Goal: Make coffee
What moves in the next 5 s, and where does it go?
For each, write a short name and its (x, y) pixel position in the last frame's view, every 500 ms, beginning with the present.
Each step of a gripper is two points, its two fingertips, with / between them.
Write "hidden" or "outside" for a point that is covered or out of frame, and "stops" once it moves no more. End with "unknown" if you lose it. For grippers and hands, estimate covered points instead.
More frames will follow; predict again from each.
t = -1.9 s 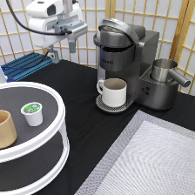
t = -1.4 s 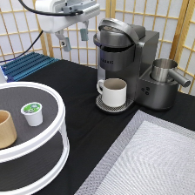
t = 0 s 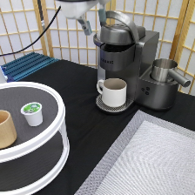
coffee machine lid with silver handle: (120, 31) (120, 26) (122, 23) (122, 22) stops
robot gripper: (89, 34)/(103, 21) (95, 25)/(108, 12) (104, 15)/(116, 4) (99, 14)/(114, 3) (94, 14)/(112, 3) (90, 13)/(109, 2) (73, 33)/(95, 25) (57, 51)/(83, 43) (47, 58)/(78, 52) (40, 58)/(74, 57) (34, 62)/(66, 66)

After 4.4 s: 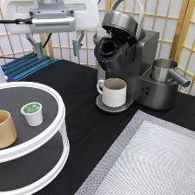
white coffee pod with green top: (33, 114) (33, 114) (33, 114) (33, 114) (33, 114) (33, 114) (33, 114) (33, 114) (33, 115) (36, 109) (52, 90)
robot gripper: (41, 58)/(76, 56) (37, 60)/(70, 63) (20, 71)/(49, 77) (13, 81)/(41, 90) (14, 90)/(41, 101) (16, 97)/(42, 109) (17, 103)/(42, 114) (19, 108)/(43, 119) (24, 110)/(40, 118) (27, 103)/(42, 112) (44, 85)/(57, 92)

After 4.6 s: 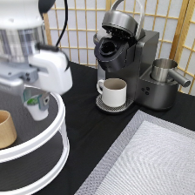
white coffee pod with green top: (37, 108) (56, 86) (74, 64) (93, 42) (100, 33) (104, 31) (104, 37) (104, 43) (105, 46) (106, 47) (108, 47)
robot gripper: (28, 101)/(43, 110) (48, 81)/(61, 88) (68, 60)/(79, 65) (87, 40)/(98, 43) (94, 33)/(104, 35) (99, 31)/(108, 33) (99, 36)/(109, 39) (99, 42)/(109, 45) (100, 45)/(110, 48) (102, 45)/(111, 50) (103, 45)/(112, 51)

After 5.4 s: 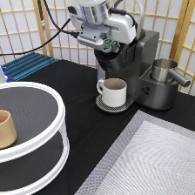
coffee machine lid with silver handle: (122, 21) (122, 21) (122, 21) (122, 21) (122, 21) (122, 21) (122, 21) (121, 27) (120, 33) stops
robot gripper: (97, 43)/(115, 52) (93, 46)/(113, 56) (80, 49)/(100, 60) (83, 28)/(104, 36) (92, 13)/(114, 18) (102, 0)/(125, 3) (106, 8)/(127, 12) (104, 18)/(123, 26) (99, 28)/(117, 38) (96, 28)/(113, 38) (95, 12)/(114, 21)

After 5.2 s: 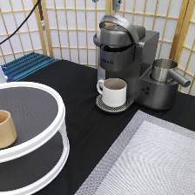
coffee machine lid with silver handle: (119, 33) (119, 33) (119, 33) (119, 36) stops
robot gripper: (95, 2)/(116, 11) (97, 3)/(118, 11) (99, 5)/(121, 11) (100, 19)/(120, 27) (99, 22)/(119, 29) (98, 11)/(123, 15) (100, 16)/(125, 18) (98, 30)/(124, 32) (92, 50)/(116, 57) (86, 51)/(109, 61) (83, 27)/(108, 36)

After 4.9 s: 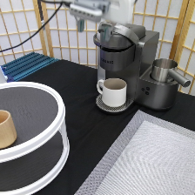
robot gripper: (80, 32)/(105, 41) (94, 10)/(120, 12) (101, 9)/(128, 8) (101, 26)/(126, 29) (94, 46)/(118, 52) (94, 41)/(119, 45) (92, 27)/(122, 26) (92, 27)/(121, 20) (96, 27)/(117, 15) (100, 28)/(115, 18) (105, 30)/(118, 23)

